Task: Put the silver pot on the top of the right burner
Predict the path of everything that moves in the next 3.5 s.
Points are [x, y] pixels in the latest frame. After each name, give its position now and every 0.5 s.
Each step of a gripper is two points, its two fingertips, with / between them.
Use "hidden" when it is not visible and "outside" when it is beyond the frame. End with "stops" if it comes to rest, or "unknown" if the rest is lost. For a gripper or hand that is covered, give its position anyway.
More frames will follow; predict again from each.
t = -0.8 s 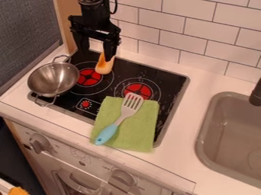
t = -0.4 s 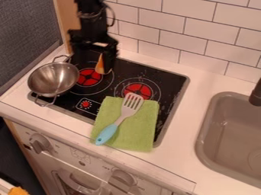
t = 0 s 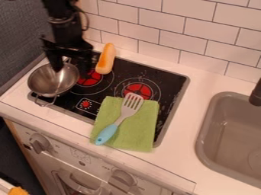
silver pot: [53, 80] [53, 80] [53, 80] [49, 81] [66, 74] [93, 73] [119, 72] [146, 71]
black robot gripper: [58, 71]/[84, 79] [56, 84]/[82, 91] [59, 92]/[78, 99] [61, 91]/[71, 94] [81, 74]/[88, 79] [105, 76]/[114, 80] [130, 77]/[140, 81] [154, 78]/[166, 82]

